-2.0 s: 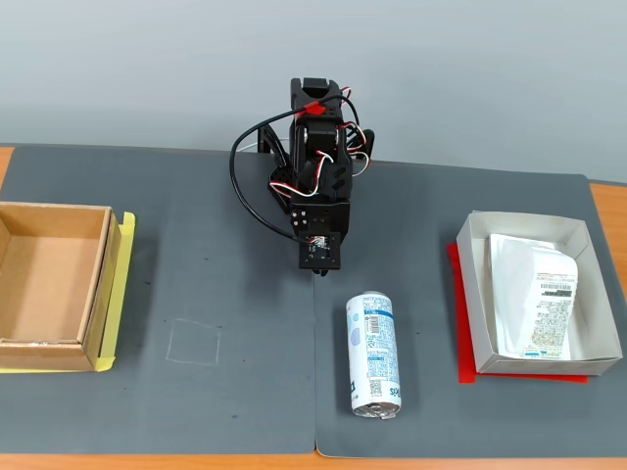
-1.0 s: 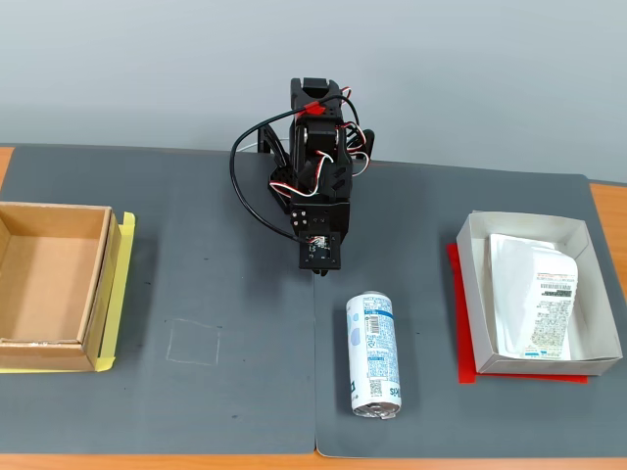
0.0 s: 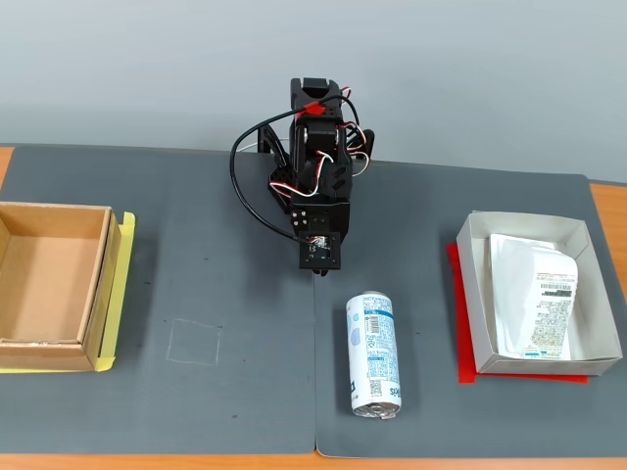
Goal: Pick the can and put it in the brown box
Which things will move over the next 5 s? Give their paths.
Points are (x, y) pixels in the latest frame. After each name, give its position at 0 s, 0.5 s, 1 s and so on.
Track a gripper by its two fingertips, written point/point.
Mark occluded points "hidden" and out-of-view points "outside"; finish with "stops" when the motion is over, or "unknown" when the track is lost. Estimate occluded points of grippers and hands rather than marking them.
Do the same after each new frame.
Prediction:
gripper: (319, 276)/(319, 276) (320, 273)/(320, 273) (326, 274)/(326, 274) (376, 289)/(376, 290) (385, 323)/(385, 323) (395, 338)/(379, 338) (394, 341)/(341, 342) (393, 356)/(341, 356) (390, 358)/(338, 358) (389, 362)/(338, 362) (388, 364)/(359, 364)

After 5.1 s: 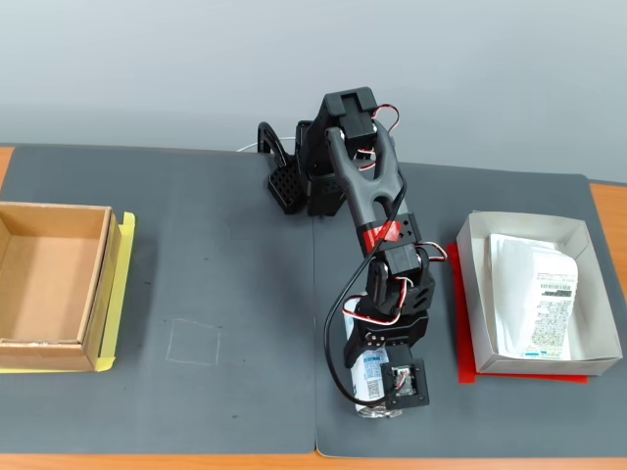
white and blue can: (372, 355) (372, 355) (370, 346) (257, 318) (134, 270) (56, 255) (19, 254) (15, 264) (28, 282) (58, 287) (45, 287)
gripper: (389, 364)/(361, 364) (388, 364)/(365, 363) (386, 353)/(361, 356) (276, 328)/(249, 331) (152, 281)/(125, 279) (67, 268)/(41, 258) (30, 268)/(4, 256) (53, 265)/outside (84, 269)/(72, 262) (195, 270)/(194, 270) (294, 252)/(294, 252)

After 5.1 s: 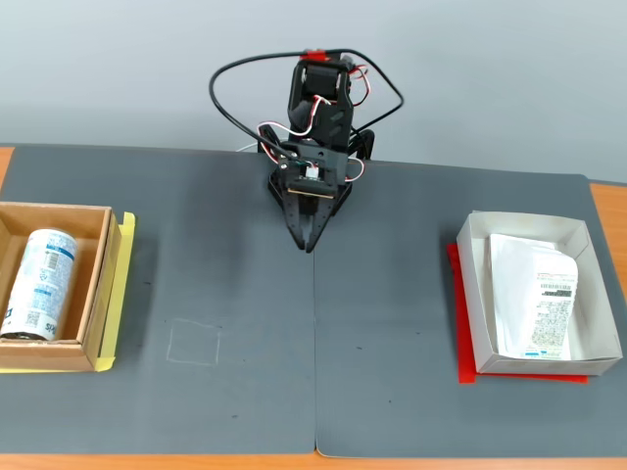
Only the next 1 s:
white and blue can: (40, 287) (58, 287) (50, 287)
gripper: (304, 251)/(304, 251) (312, 283)/(312, 283) (327, 282)/(327, 282)

